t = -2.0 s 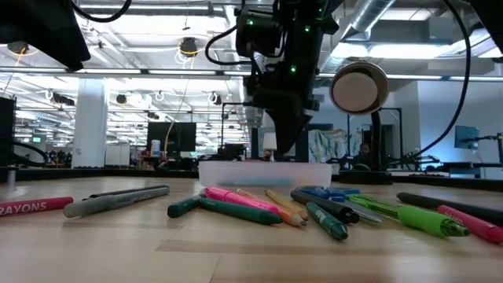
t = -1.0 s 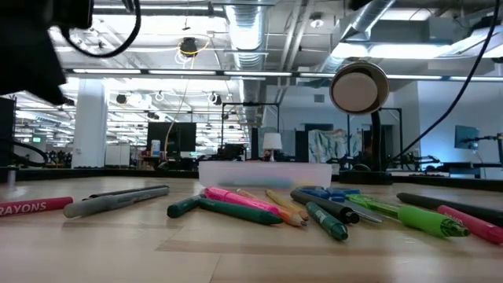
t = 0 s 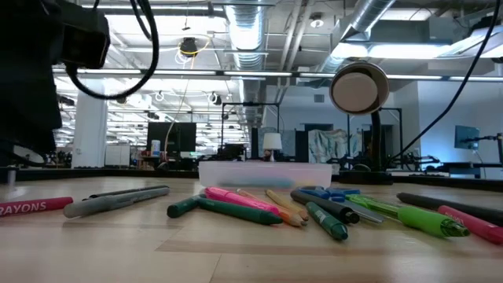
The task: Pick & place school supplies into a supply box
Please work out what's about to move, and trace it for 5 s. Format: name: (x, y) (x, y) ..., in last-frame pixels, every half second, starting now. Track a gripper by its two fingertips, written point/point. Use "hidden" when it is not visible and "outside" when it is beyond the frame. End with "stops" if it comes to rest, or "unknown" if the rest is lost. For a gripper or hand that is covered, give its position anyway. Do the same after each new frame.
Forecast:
red crayon: (25, 208) (25, 208) (24, 208) (17, 207) (9, 202) (2, 199) stops
robot's left gripper: (50, 149)/(53, 129) (23, 209)/(21, 200) (4, 215)/outside outside outside outside outside outside outside outside outside
robot's right gripper: outside outside outside outside/(397, 0) outside/(393, 2) stops

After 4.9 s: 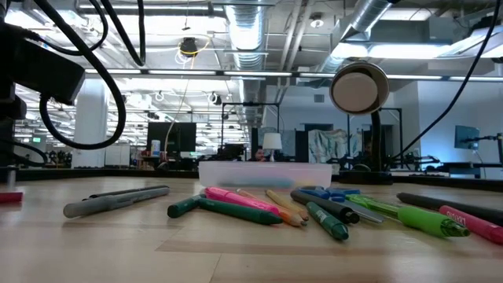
red crayon: (2, 197) (4, 197) (5, 196) (43, 149) (185, 108) (243, 112) (252, 112) hidden hidden hidden hidden
robot's left gripper: outside outside outside (51, 150)/(50, 150) (186, 109)/(186, 110) (243, 113)/(243, 113) (252, 112)/(253, 112) (247, 115)/(249, 115) (200, 123)/(198, 120) (179, 117)/(176, 116) (139, 70)/(135, 70)
robot's right gripper: outside/(392, 1) outside/(392, 1) outside/(392, 1) outside/(389, 2) outside outside outside outside (463, 76)/(484, 82) (424, 152)/(446, 152) (438, 203)/(463, 204)

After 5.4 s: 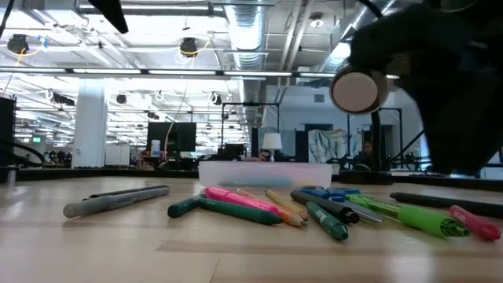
black pen: (454, 205) (454, 205) (452, 205) (450, 204) (449, 204) (449, 203) (434, 145) (406, 89) (343, 95) (284, 103) (276, 140)
robot's left gripper: (126, 33)/(125, 31) (113, 27)/(111, 24) (107, 23)/(106, 19) (108, 22)/(107, 19) (110, 22)/(109, 18) (111, 21)/(110, 18) (114, 21)/(113, 18) (119, 19)/(119, 16) (127, 15)/(128, 11) (125, 21)/(126, 18) (123, 36)/(125, 35)
robot's right gripper: (441, 173)/(464, 174) (443, 195)/(463, 194) (462, 224)/(481, 222) (473, 229)/(480, 228) (475, 229)/(479, 229) (473, 220)/(475, 219) (462, 174)/(464, 174) (387, 75)/(388, 76) (322, 73)/(323, 74) (273, 102)/(274, 103) (276, 151)/(276, 151)

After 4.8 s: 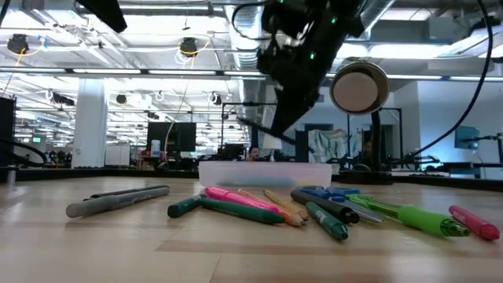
black pen: (275, 134) (277, 147) hidden hidden hidden hidden hidden hidden hidden hidden hidden
robot's left gripper: (123, 31)/(124, 30) (124, 35)/(126, 34) (125, 35)/(126, 34) (127, 44)/(130, 40) (161, 45)/(163, 34) (166, 53)/(158, 44) (129, 130)/(131, 129) (147, 143)/(154, 143) (136, 148)/(152, 148) (124, 174)/(143, 173) (125, 173)/(139, 176)
robot's right gripper: (272, 135)/(273, 135) (276, 153)/(277, 153) (276, 153)/(279, 152) (286, 75)/(293, 81) (351, 23)/(357, 36) outside outside outside outside outside outside

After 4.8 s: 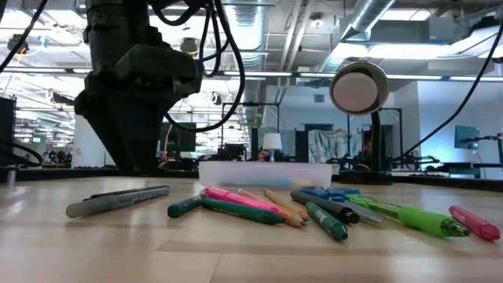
black pen: (126, 193) (126, 193) (126, 193) (119, 197) (110, 197) (102, 196) (93, 193) (80, 190) (67, 187) (94, 167) (181, 122)
gray pen: (117, 202) (117, 202) (117, 202) (175, 211) (181, 211) stops
dark green crayon: (186, 206) (186, 206) (186, 206) (207, 205) (211, 205) stops
robot's left gripper: (129, 173)/(145, 173) (127, 173)/(141, 175) (133, 172)/(145, 175) (127, 195)/(137, 202) (98, 201)/(111, 206) (82, 203)/(83, 205) (55, 194)/(51, 196) (21, 206)/(15, 208) (39, 196)/(33, 197) (49, 172)/(45, 172) (154, 127)/(152, 126)
robot's right gripper: outside outside outside outside outside outside outside outside outside/(433, 10) outside/(431, 11) outside/(423, 14)

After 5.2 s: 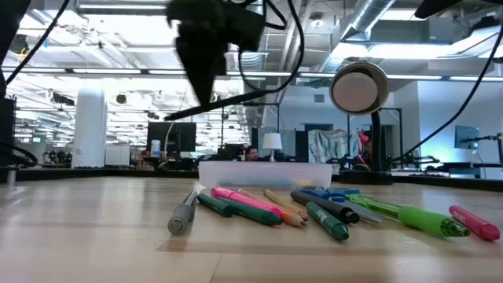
black pen: (215, 105) (245, 107) (267, 114) (261, 130) hidden hidden hidden hidden hidden hidden hidden
robot's left gripper: (201, 111)/(200, 110) (265, 107)/(265, 107) (258, 120)/(258, 120) (251, 139)/(251, 139) (256, 137)/(256, 138) (252, 133)/(254, 133) (253, 96)/(253, 92) (210, 45)/(210, 37) (163, 47)/(162, 36) (161, 39)/(159, 27) (158, 38)/(155, 26)
robot's right gripper: outside/(418, 16) (399, 4)/(406, 20) outside/(403, 14) outside/(401, 14) (389, 0)/(397, 17) outside/(398, 17) outside/(400, 14) outside/(408, 14) (442, 63)/(467, 81) (450, 175)/(490, 191) (449, 193)/(487, 205)

